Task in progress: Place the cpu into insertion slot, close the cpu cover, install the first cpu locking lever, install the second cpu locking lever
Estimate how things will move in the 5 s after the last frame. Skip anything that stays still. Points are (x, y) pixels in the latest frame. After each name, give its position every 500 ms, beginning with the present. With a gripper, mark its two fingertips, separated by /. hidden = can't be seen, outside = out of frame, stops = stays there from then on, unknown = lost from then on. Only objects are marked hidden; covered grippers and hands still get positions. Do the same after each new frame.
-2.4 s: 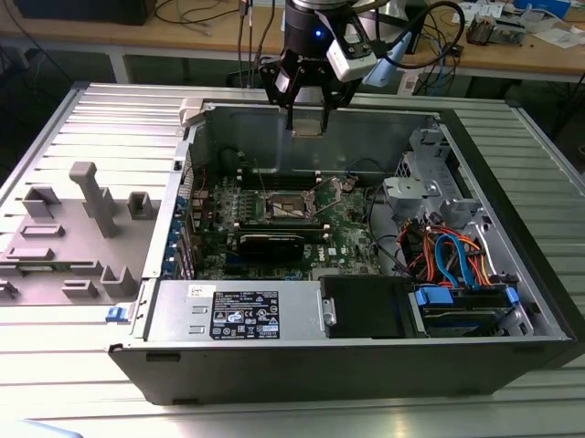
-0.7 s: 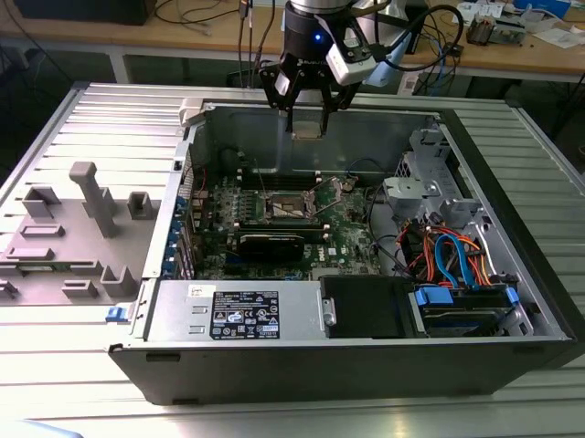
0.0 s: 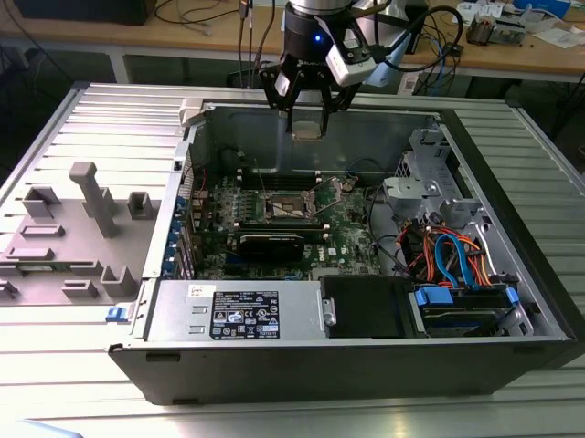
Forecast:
silver square CPU: (306, 130) (306, 131) (306, 132) (306, 132) (306, 132) (306, 135) (306, 139) stops
gripper: (320, 133)/(291, 133) (320, 133)/(291, 133) (320, 134)/(291, 134) (320, 135)/(291, 134) (320, 135)/(291, 134) (320, 137)/(291, 136) (319, 141)/(291, 141) (319, 144)/(290, 144) stops

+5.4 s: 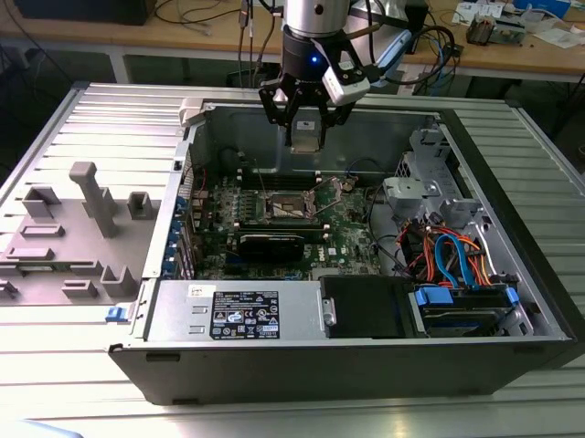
silver square CPU: (305, 144) (305, 144) (305, 147) (304, 151) (300, 155) (298, 157) (298, 158) (296, 159) (295, 165) (294, 169) (293, 171)
gripper: (318, 146)/(290, 146) (318, 146)/(290, 146) (318, 149)/(290, 148) (316, 153)/(289, 152) (311, 158)/(284, 157) (311, 159)/(283, 158) (310, 158)/(283, 157) (309, 160)/(282, 159) (308, 168)/(281, 167) (308, 172)/(281, 171) (308, 174)/(281, 171)

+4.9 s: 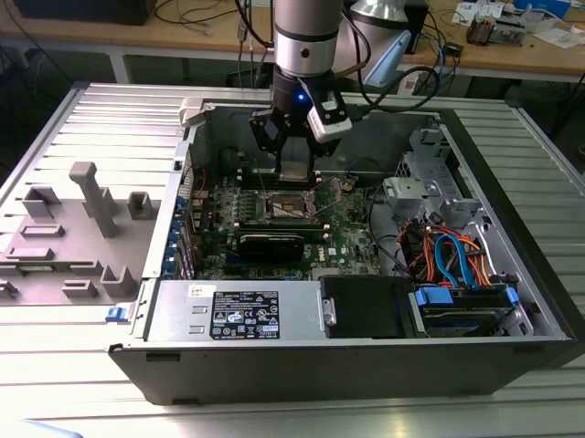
gripper: (308, 174)/(281, 171) (307, 176)/(281, 172) (307, 177)/(281, 172) (307, 178)/(281, 171) (307, 179)/(282, 170) (306, 180)/(282, 170) (305, 182)/(283, 170) (304, 183)/(283, 170) stops

